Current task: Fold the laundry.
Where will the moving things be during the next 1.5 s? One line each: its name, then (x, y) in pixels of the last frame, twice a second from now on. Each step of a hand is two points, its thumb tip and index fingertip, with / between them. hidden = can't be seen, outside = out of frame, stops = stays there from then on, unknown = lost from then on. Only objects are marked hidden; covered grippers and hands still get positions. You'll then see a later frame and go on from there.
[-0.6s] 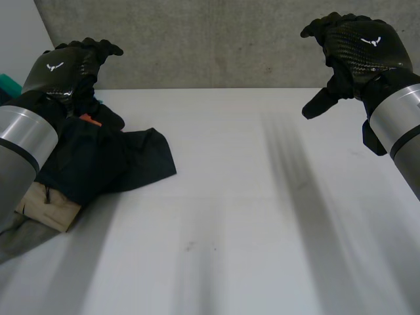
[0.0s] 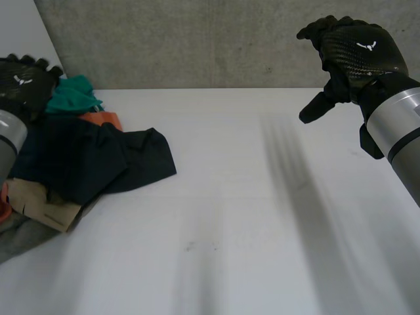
dark navy shorts: (87, 157) (85, 157) (144, 133) (194, 186)
left black-gloved robot hand: (43, 131)/(62, 71) (10, 138)/(24, 96) (171, 89)/(190, 66) (160, 148)/(180, 88)
right black-gloved robot hand: (302, 119)/(298, 37) (301, 127)/(296, 47) (308, 116)/(304, 31) (310, 140)/(290, 69)

